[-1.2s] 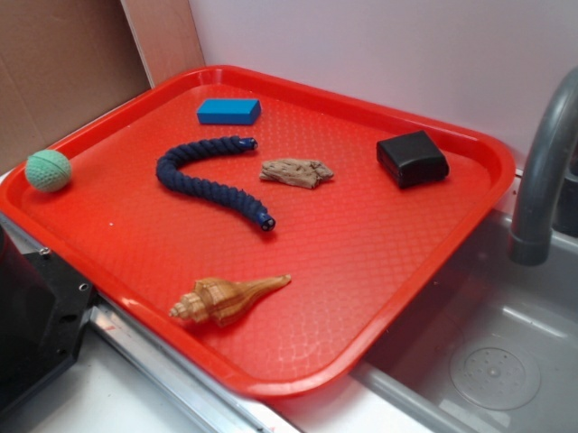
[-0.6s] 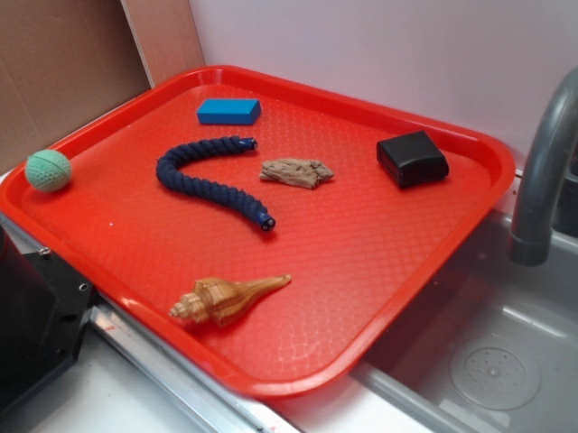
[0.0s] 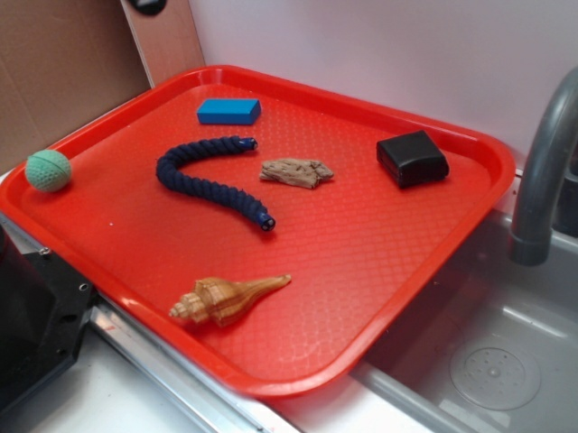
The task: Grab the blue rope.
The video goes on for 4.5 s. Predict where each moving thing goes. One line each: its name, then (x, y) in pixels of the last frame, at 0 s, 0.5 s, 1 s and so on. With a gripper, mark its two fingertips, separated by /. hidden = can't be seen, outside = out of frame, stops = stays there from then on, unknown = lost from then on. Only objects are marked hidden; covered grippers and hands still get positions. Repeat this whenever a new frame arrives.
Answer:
dark blue rope: (207, 180) (207, 180) (207, 180) (206, 178) (204, 174) (199, 170) (194, 165) hidden hidden hidden
robot's right gripper: outside/(158, 9) (186, 53)/(164, 89) (210, 138)/(170, 169) (170, 168)/(124, 199) (173, 156)/(135, 190) (180, 159)/(145, 192) (175, 165)/(158, 191) (163, 137)/(160, 153) (164, 27)/(175, 36) outside

